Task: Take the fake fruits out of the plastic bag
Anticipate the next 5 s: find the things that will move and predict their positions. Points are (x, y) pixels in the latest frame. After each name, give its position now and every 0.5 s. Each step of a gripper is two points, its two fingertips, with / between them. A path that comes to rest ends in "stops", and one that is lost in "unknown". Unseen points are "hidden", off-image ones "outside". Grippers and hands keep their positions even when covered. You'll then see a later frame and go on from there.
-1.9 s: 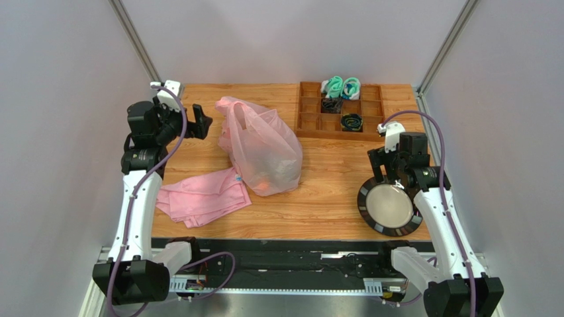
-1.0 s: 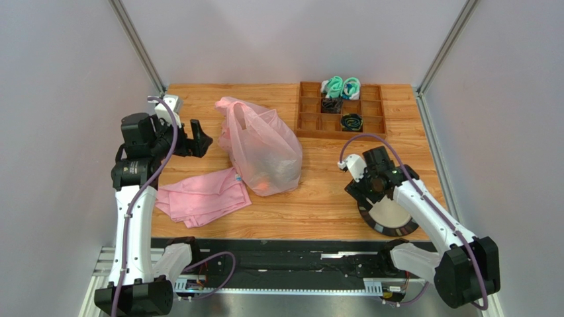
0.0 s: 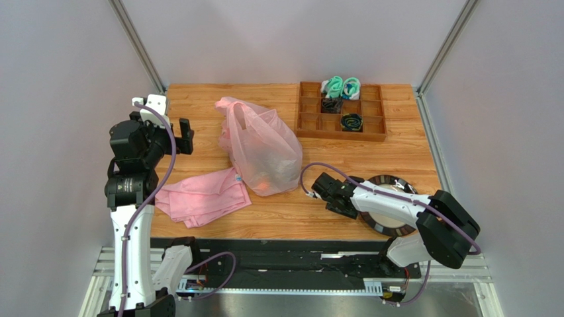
dark-rimmed plate: (389, 205) (389, 205) (382, 181) (380, 173) (380, 173) (377, 173) (331, 185) (327, 188) stops
robot's left gripper: (162, 126)/(192, 130) (159, 123)/(190, 128) (154, 123)/(186, 128) (155, 123)/(187, 128) (155, 125)/(187, 130) (157, 127)/(189, 133) (161, 131)/(191, 137) (162, 134)/(192, 142) (184, 114)/(209, 126) (205, 97)/(223, 111) (223, 99)/(225, 101)
robot's right gripper: (357, 209)/(361, 196) (355, 208)/(359, 196) (366, 202)/(366, 202) (331, 198)/(331, 198) (340, 189)/(350, 174) (357, 182)/(360, 179) (323, 208)/(323, 207) (323, 226)/(327, 207) (277, 169)/(288, 150) (238, 141)/(250, 122) (239, 117)/(254, 101)

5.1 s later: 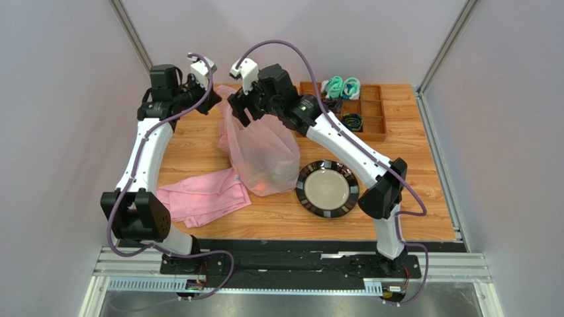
pink plastic bag: (260, 146) (254, 136) (234, 108) (241, 138) (240, 142) (241, 146) (241, 156) (243, 154) (241, 156) (237, 160) (240, 153)
green melon with stem: hidden hidden hidden (254, 127) (254, 127) (253, 129) hidden (254, 140) (253, 141) (250, 142) hidden
green-orange mango: hidden hidden hidden (256, 140) (256, 141) hidden hidden hidden hidden (256, 153) hidden
round orange fruit: (261, 186) (252, 168) (215, 106) (220, 146) (213, 152) (215, 155) hidden (219, 168) stops
dark purple grapes: hidden hidden hidden (234, 155) (234, 157) (234, 162) (234, 171) (236, 170) stops
red fruit cluster: hidden hidden hidden (233, 143) (230, 144) (230, 148) (237, 162) (233, 158) (232, 155) stops
robot's left gripper: (221, 98)/(221, 98) (213, 91)/(213, 91) (198, 65)/(198, 65) (224, 158)/(224, 158) (222, 164)/(222, 164) (213, 170)/(213, 170) (217, 179)/(217, 179) (215, 168)/(215, 168) (214, 165)/(214, 165) (216, 163)/(216, 163) (215, 157)/(215, 157)
robot's right gripper: (234, 113)/(250, 98) (237, 100)/(237, 100) (272, 52)/(272, 52) (298, 163)/(305, 143) (240, 154)/(243, 147) (267, 166)/(268, 165) (244, 161)/(249, 156) (238, 154)/(245, 149) (241, 149)/(241, 149) (237, 137)/(237, 137) (233, 148)/(244, 139)

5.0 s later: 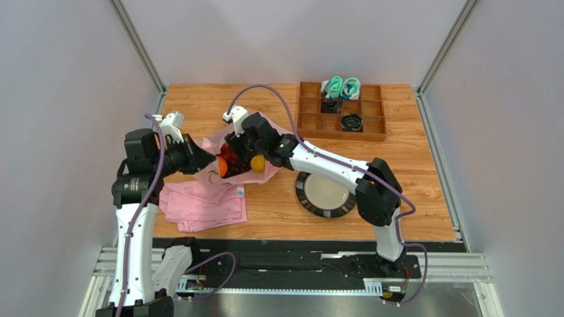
green melon with stem: hidden hidden hidden (245, 145) (267, 138) (337, 136) (329, 168) (332, 163) (326, 170) (323, 183) (317, 187)
yellow lemon: (257, 163) (257, 164) (257, 164) (253, 175) stops
robot's left gripper: (215, 156)/(215, 156) (213, 154)/(213, 154) (212, 153)/(212, 153) (213, 146)/(213, 146) (214, 140)/(214, 140) (213, 141)/(213, 141) (212, 143)/(212, 143) (213, 145)/(213, 145) (213, 145)/(213, 145) (213, 147)/(213, 147) (212, 157)/(212, 157)
robot's right gripper: (234, 150)/(244, 141) (233, 154)/(243, 146) (240, 147)/(240, 147) (234, 133)/(235, 133) (261, 113)/(261, 112) (323, 128)/(323, 127) (322, 153)/(323, 153) (319, 150)/(319, 150) (313, 152)/(321, 146) (258, 166)/(260, 148) (253, 168)/(251, 157)

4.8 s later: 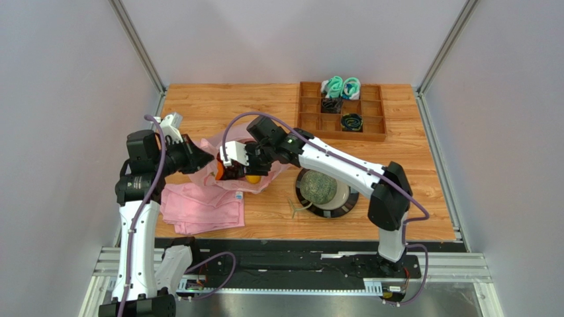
green-orange mango: hidden hidden hidden hidden (257, 161) (257, 161) hidden hidden (258, 157) (250, 146) (297, 139)
robot's left gripper: (213, 156)/(213, 156) (212, 158)/(212, 158) (213, 158)/(213, 158) (213, 158)/(213, 158) (213, 156)/(213, 156) (214, 153)/(214, 153) (213, 169)/(213, 169) (214, 172)/(214, 172) (215, 168)/(215, 168) (215, 153)/(215, 153) (214, 147)/(214, 147)
robot's right gripper: (251, 172)/(249, 160) (252, 161)/(250, 149) (255, 164)/(252, 153) (259, 163)/(256, 152) (255, 160)/(255, 157) (248, 157)/(247, 155) (250, 163)/(250, 162) (258, 167)/(256, 153) (258, 164)/(257, 154) (245, 155)/(245, 141) (299, 113)/(307, 103)

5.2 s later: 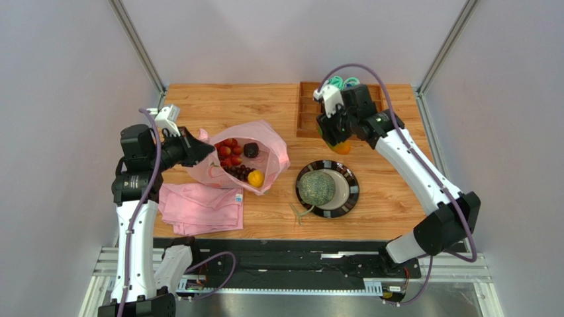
green-orange mango: (336, 142) (345, 173) (339, 175) hidden (338, 175) (338, 176) (338, 176) hidden (332, 186) (343, 184) (342, 185)
robot's left gripper: (214, 147)/(214, 147) (214, 148)/(214, 148) (210, 148)/(210, 148) (210, 154)/(210, 154) (209, 160)/(209, 160) stops
robot's right gripper: (325, 137)/(333, 129) (334, 169)/(342, 162) (327, 160)/(344, 145) (313, 222)/(305, 197) (303, 231)/(293, 216) (301, 222)/(300, 221) (276, 196)/(275, 196) (297, 173)/(297, 172) (293, 166)/(293, 165) (304, 158)/(304, 158) (310, 159)/(320, 152)

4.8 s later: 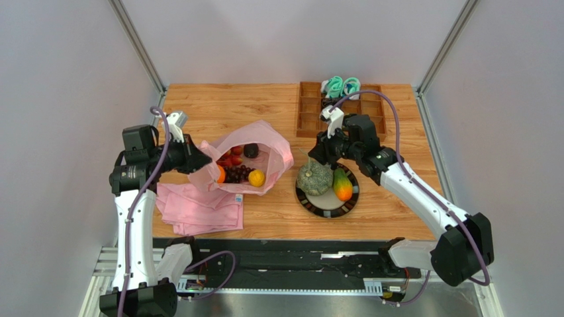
pink plastic bag: (245, 159) (243, 160) (240, 162) (239, 164) (238, 165) (236, 167) (241, 167) (246, 164) (246, 164) (240, 162) (232, 168)
yellow lemon: (256, 178) (257, 179) (257, 179) (257, 179) (256, 178) (251, 173) hidden hidden (325, 202) stops
round orange fruit: (217, 174) (216, 174) (216, 175) (215, 177) (216, 180) hidden hidden hidden hidden (213, 181) (215, 191)
robot's left gripper: (211, 159)/(211, 159) (212, 159)/(212, 159) (213, 170)/(213, 170) (214, 184)/(214, 184) (215, 192)/(215, 192) (217, 191)/(217, 191) (218, 183)/(218, 183) (218, 181)/(218, 181) (218, 182)/(218, 182) (206, 184)/(206, 184) (206, 195)/(206, 195)
robot's right gripper: (309, 154)/(313, 150) (311, 154)/(326, 144) (261, 166)/(265, 158) (244, 171)/(260, 160) (245, 177)/(265, 166) (248, 176)/(257, 169) (251, 164)/(258, 151) (303, 204)/(306, 190) (300, 202)/(303, 179) (242, 169)/(247, 160) (213, 179)/(225, 167)

